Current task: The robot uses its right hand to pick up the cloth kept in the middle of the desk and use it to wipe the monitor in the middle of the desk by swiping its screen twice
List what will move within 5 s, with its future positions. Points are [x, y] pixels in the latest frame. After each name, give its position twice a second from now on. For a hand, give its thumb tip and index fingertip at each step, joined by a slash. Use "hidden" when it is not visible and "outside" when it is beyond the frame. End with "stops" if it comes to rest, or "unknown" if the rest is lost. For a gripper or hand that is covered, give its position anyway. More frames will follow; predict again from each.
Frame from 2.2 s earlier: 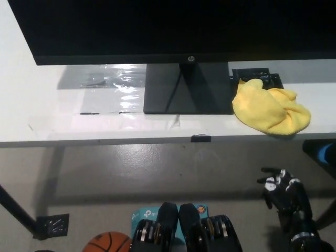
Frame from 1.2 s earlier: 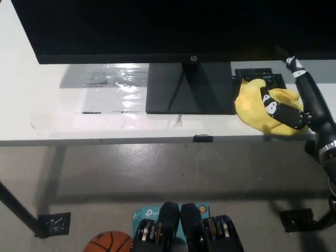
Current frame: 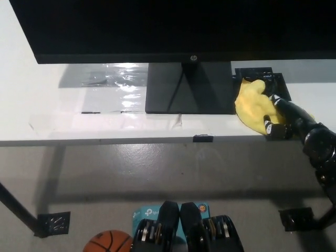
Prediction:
yellow cloth: [268, 111] [267, 117] [270, 120] [301, 102] [326, 63] [310, 46] [250, 48] [177, 54] [169, 53] [191, 48] [248, 46]
right robot hand: [267, 116]/[268, 97] [270, 114]/[268, 102] [274, 112]/[275, 103] [308, 93]/[313, 80] [333, 62]/[335, 43] [317, 40]/[320, 26] [255, 36]/[261, 25] [181, 40]/[188, 28] [174, 38]/[180, 30] [197, 36]/[205, 29] [255, 39]/[268, 34]

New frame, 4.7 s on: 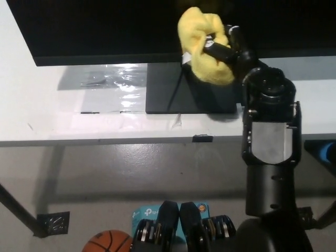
yellow cloth: [205, 46] [276, 47] [318, 43] [307, 40] [273, 33] [212, 37] [151, 44] [173, 48] [255, 89] [272, 93] [277, 98]
black HP monitor: [186, 31] [186, 31] [186, 31] [186, 31] [177, 31] [176, 29] [185, 29] stops
right robot hand: [212, 35]/[222, 29] [284, 41]/[299, 38] [326, 41]/[332, 35] [315, 35]/[328, 32] [279, 26]/[293, 23] [214, 29]/[229, 25] [157, 35]/[169, 30] [177, 39]/[190, 31] [258, 78]/[268, 65] [278, 86]/[286, 64] [276, 81]/[286, 51]

